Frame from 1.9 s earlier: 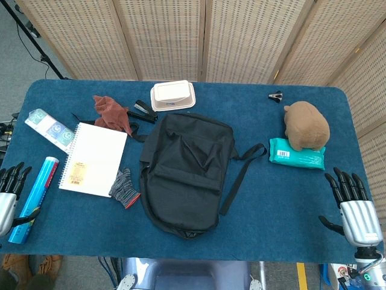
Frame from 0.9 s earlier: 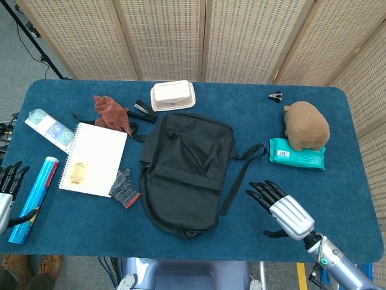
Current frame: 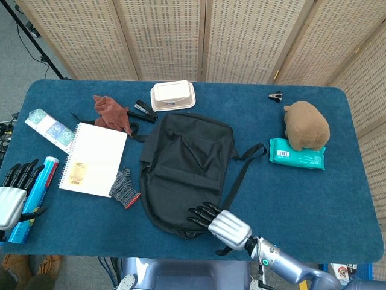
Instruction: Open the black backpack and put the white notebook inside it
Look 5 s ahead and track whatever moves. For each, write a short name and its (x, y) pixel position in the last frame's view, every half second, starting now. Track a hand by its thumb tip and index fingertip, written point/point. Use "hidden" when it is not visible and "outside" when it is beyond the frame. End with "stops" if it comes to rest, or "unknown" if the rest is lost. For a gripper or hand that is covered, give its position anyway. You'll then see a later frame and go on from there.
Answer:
left robot hand: (46, 208)/(44, 166) (44, 207)/(41, 165) (41, 206)/(36, 164) (39, 205)/(34, 163) (39, 205)/(33, 163) (46, 207)/(48, 164) (56, 205)/(65, 165) (63, 197)/(76, 161) (67, 192)/(81, 159) (72, 185)/(86, 157) (79, 177)/(90, 156)
right robot hand: (217, 252)/(187, 218) (196, 243)/(169, 209) (185, 225)/(168, 201) (184, 217)/(176, 202) (185, 211)/(182, 204) (190, 195)/(186, 187) (196, 182)/(190, 174) (198, 179)/(192, 170) (201, 178)/(195, 169) (203, 177)/(198, 169) (204, 178)/(198, 169)

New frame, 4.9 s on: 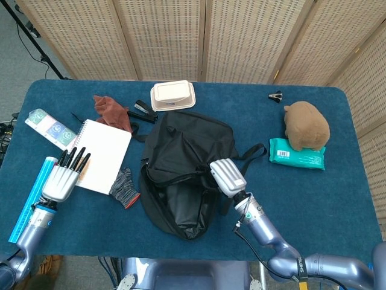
white spiral notebook: (96, 157) (97, 156) (102, 166) (109, 179) (124, 204) (143, 209) (162, 207) (175, 205) (180, 203) (178, 198) (175, 178)
left robot hand: (78, 178)/(90, 153) (82, 173)/(88, 164) (84, 179)/(90, 170) (88, 189)/(94, 181) (99, 212)/(104, 207) (116, 213)/(125, 214) (145, 211)/(154, 212) (163, 210)/(171, 209) (167, 209)/(175, 211) (163, 205)/(170, 205) (162, 191)/(168, 191)
right robot hand: (204, 178)/(198, 169) (203, 178)/(198, 170) (207, 172)/(202, 163) (209, 166)/(204, 156) (209, 160)/(204, 151) (207, 161)/(202, 152) (207, 163)/(202, 154) (205, 166)/(200, 157) (205, 166)/(200, 157) (204, 166)/(198, 157) (202, 168)/(197, 159)

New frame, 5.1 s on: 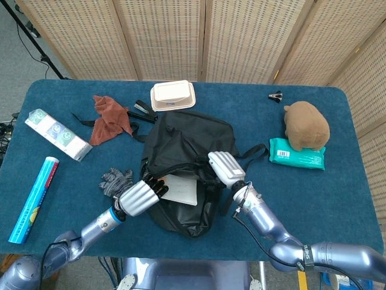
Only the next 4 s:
white spiral notebook: (174, 173) (178, 170) (182, 166) (184, 161) (183, 163) (183, 164) (183, 164) hidden hidden
left robot hand: (162, 188)/(168, 188) (172, 190)/(178, 190) (178, 186)/(184, 184) (180, 181)/(186, 178) (173, 188)/(185, 175) (134, 211)/(151, 183) (100, 192)/(111, 156) (74, 180)/(70, 137) (55, 184)/(38, 138)
right robot hand: (202, 168)/(197, 159) (199, 169)/(194, 160) (199, 168)/(194, 160) (201, 167)/(196, 159) (204, 166)/(199, 157) (210, 167)/(204, 158) (212, 179)/(207, 169) (215, 202)/(203, 182) (247, 222)/(231, 179)

